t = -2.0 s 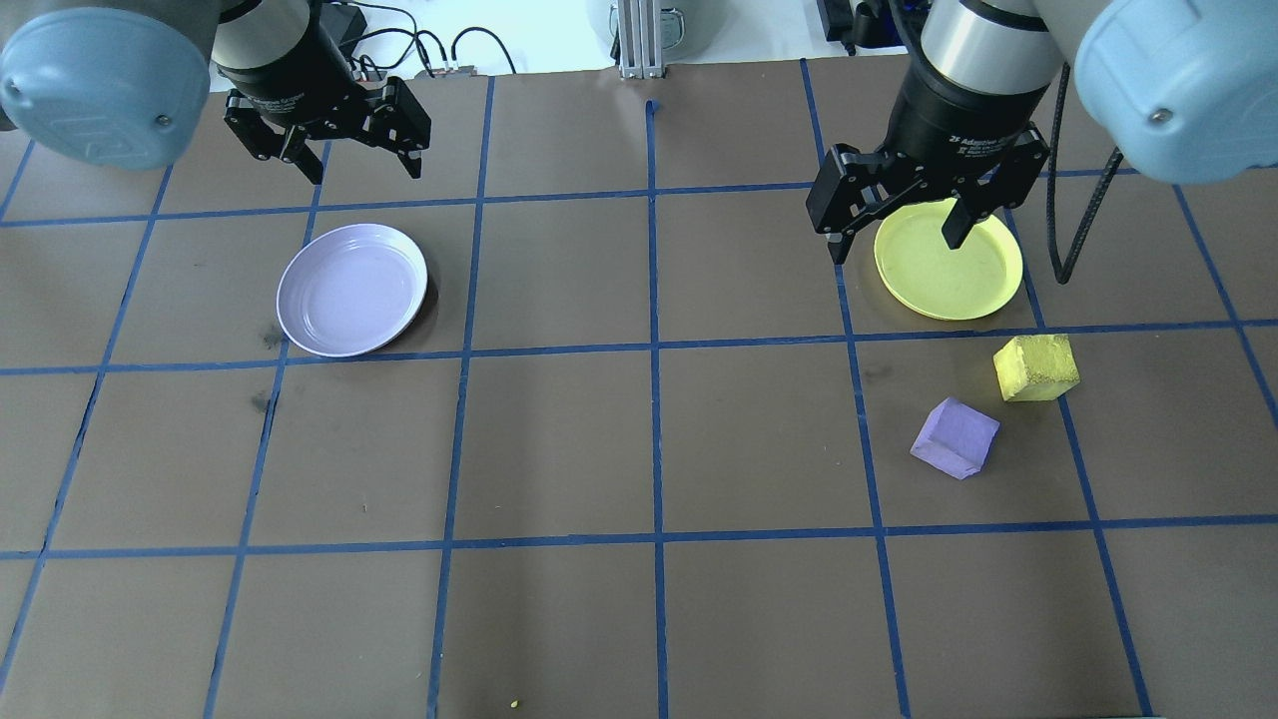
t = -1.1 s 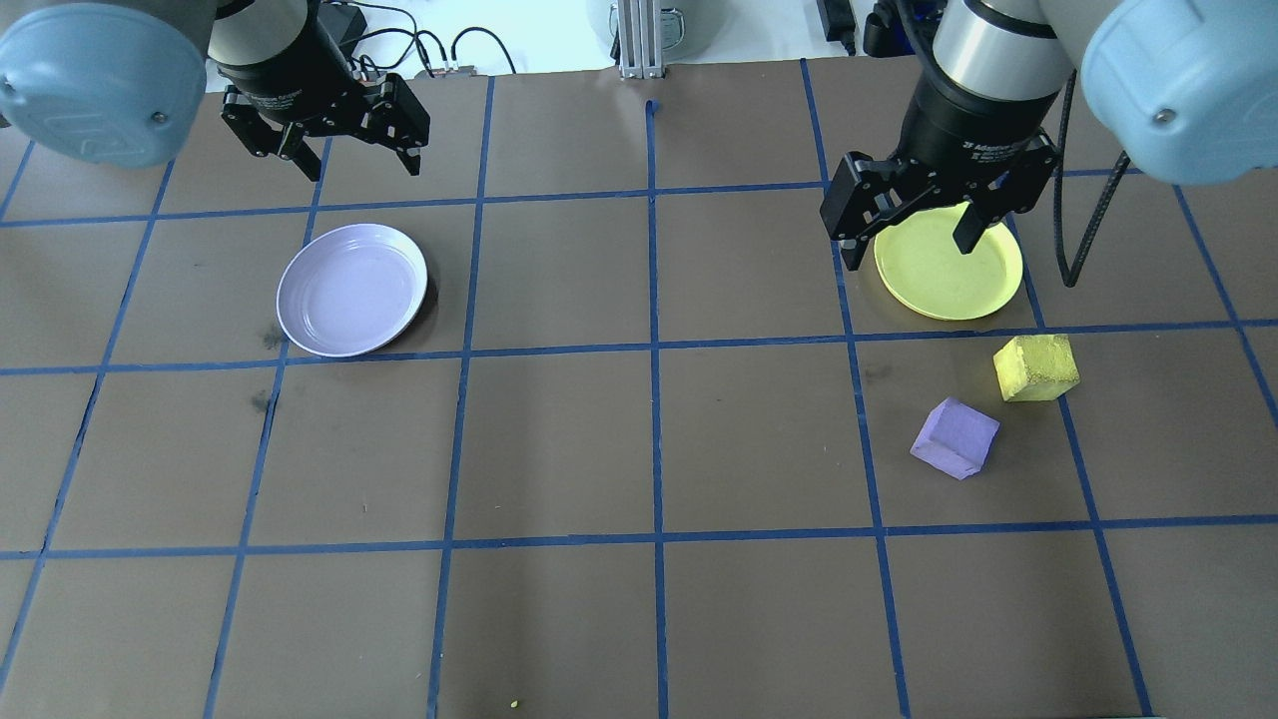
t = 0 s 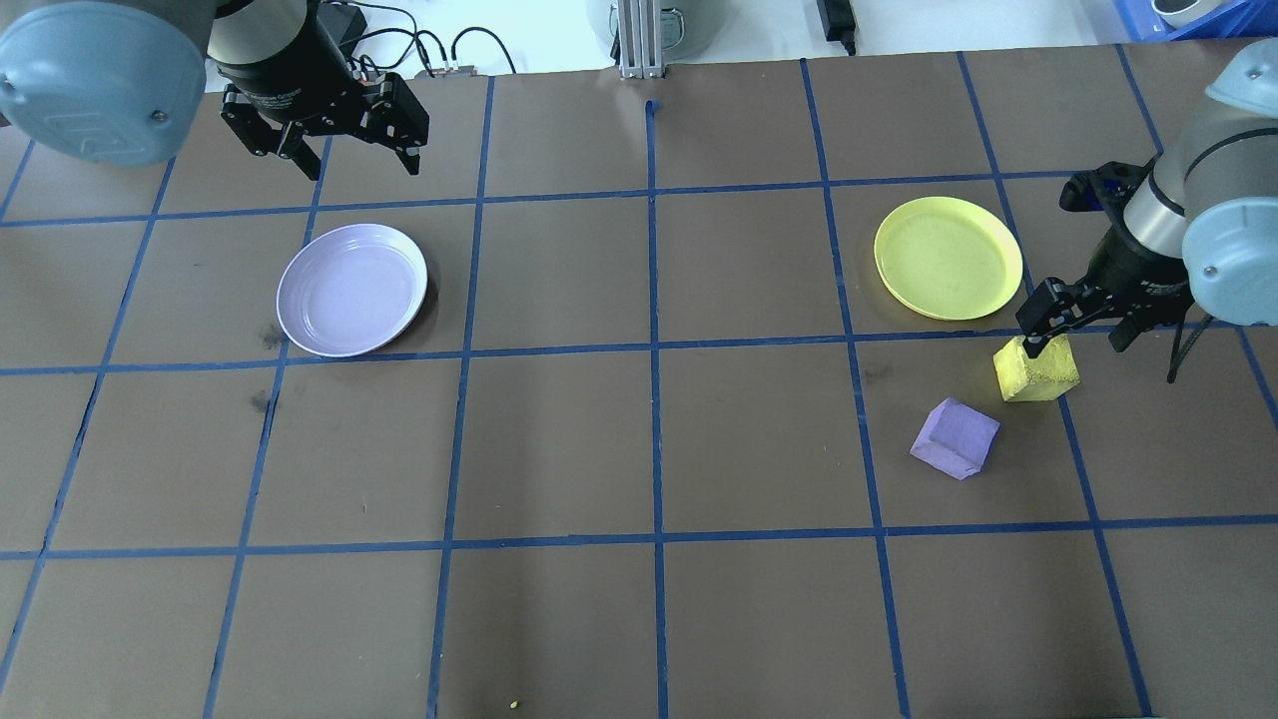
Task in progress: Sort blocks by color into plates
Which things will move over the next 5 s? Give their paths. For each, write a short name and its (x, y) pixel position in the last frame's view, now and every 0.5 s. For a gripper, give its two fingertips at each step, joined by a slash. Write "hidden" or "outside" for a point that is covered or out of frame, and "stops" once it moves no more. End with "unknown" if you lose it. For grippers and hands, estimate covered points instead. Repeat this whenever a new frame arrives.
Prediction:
yellow block: (1036, 367) (1037, 367) (1043, 363) (1020, 312) (985, 280) (972, 274) (971, 274) (971, 274) (971, 274) (971, 274) hidden
purple block: (955, 437) (955, 437) (955, 437) (955, 437) (955, 437) (955, 437) (955, 437) (955, 437) (964, 443) (928, 428) (783, 401)
robot's right gripper: (1032, 350)/(1114, 345) (1033, 385)/(1053, 385) (1040, 381)/(1056, 381) (1004, 315)/(1021, 314) (948, 291)/(1018, 286) (948, 286)/(1023, 286) (939, 356)/(1022, 367) (935, 430)/(1010, 450) (964, 452)/(965, 453) (948, 436)/(948, 436) (781, 407)/(781, 407)

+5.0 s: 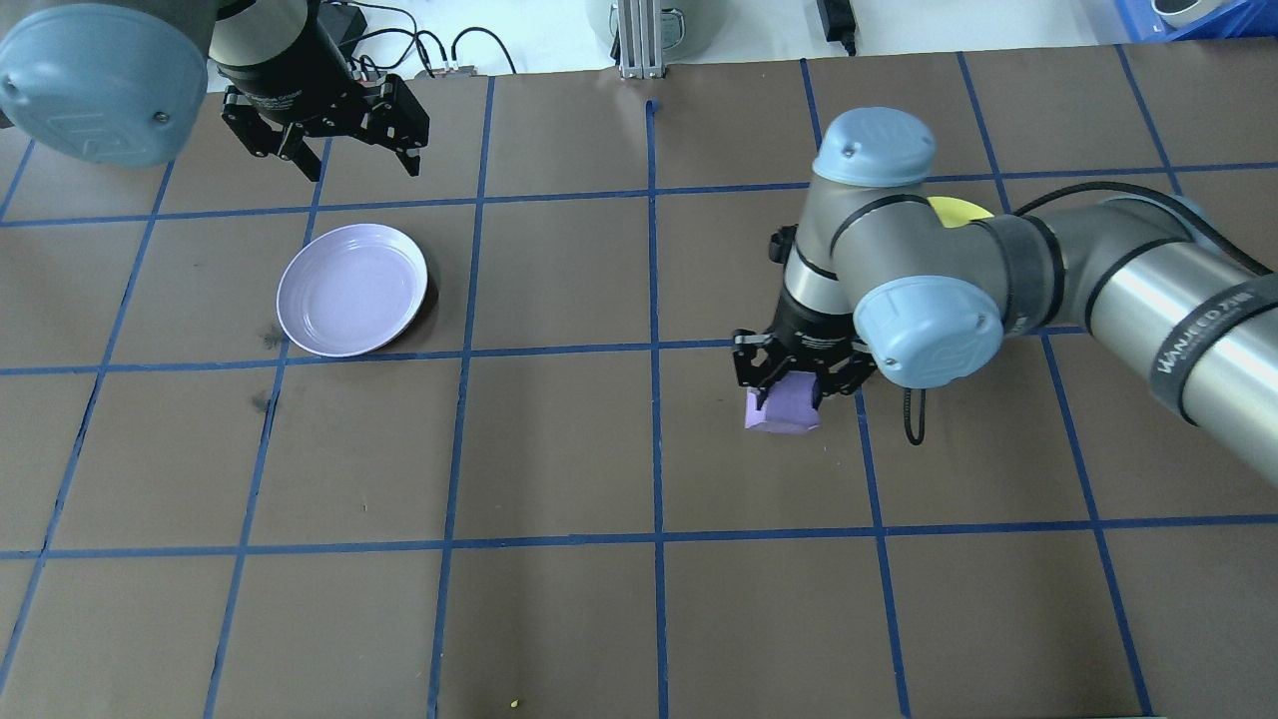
purple block: (783, 401) (610, 410) (552, 417) (561, 410) (565, 407) (565, 407) (565, 407) (565, 407) (566, 408) (570, 411) (585, 417)
robot's left gripper: (320, 173)/(412, 168) (321, 175)/(412, 170) (323, 179)/(414, 174) (324, 179)/(415, 175) (330, 184)/(420, 178) (412, 247)/(497, 250) (467, 315)/(548, 325) (519, 357)/(594, 372) (531, 390)/(602, 407) (551, 409)/(604, 425) (585, 426)/(585, 426)
robot's right gripper: (781, 407)/(781, 407) (602, 414)/(618, 416) (511, 414)/(589, 422) (540, 390)/(618, 394) (601, 333)/(683, 342) (743, 234)/(827, 251) (840, 208)/(937, 218) (892, 255)/(1011, 263) (884, 247)/(1005, 251) stops

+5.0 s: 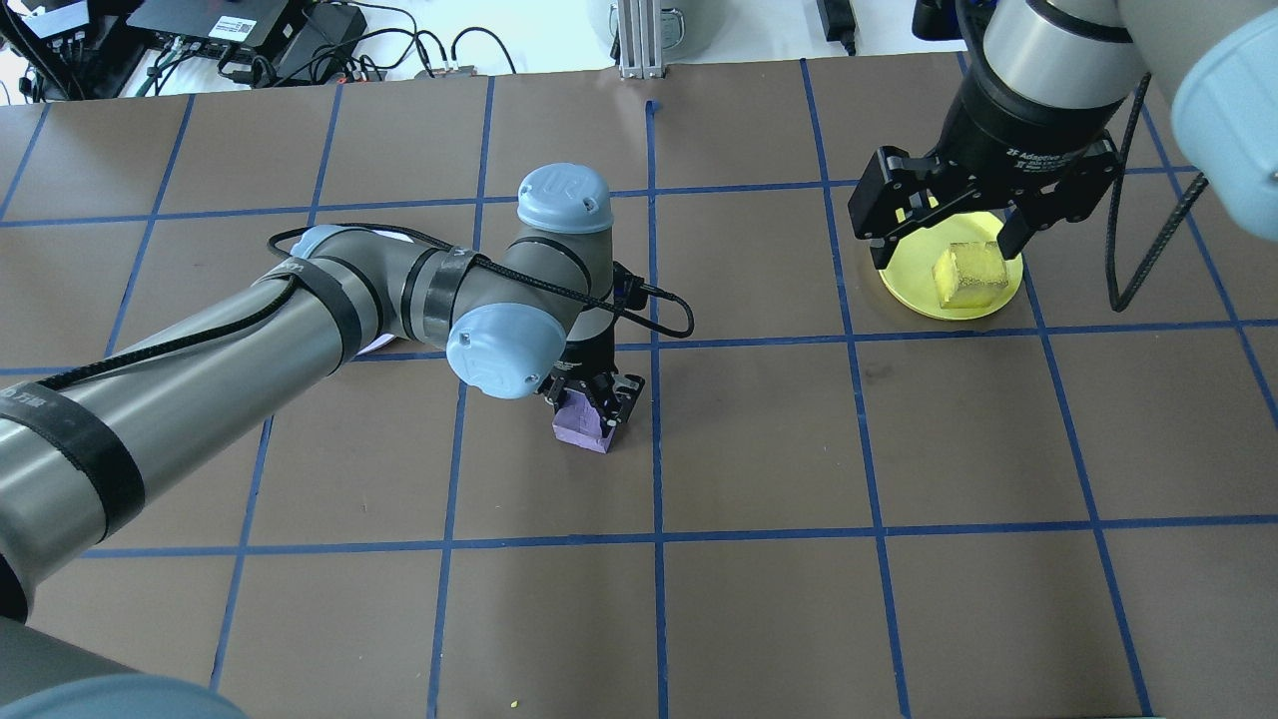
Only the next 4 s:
purple block: (585, 417) (566, 390) (442, 254) (346, 230) (352, 258) (357, 280) stops
robot's left gripper: (585, 426)/(585, 426) (568, 398)/(568, 398) (439, 258)/(439, 258) (344, 235)/(344, 235) (311, 253)/(378, 256) (297, 238)/(366, 241) (281, 193)/(362, 191) (334, 177)/(429, 172) (338, 175)/(435, 170)

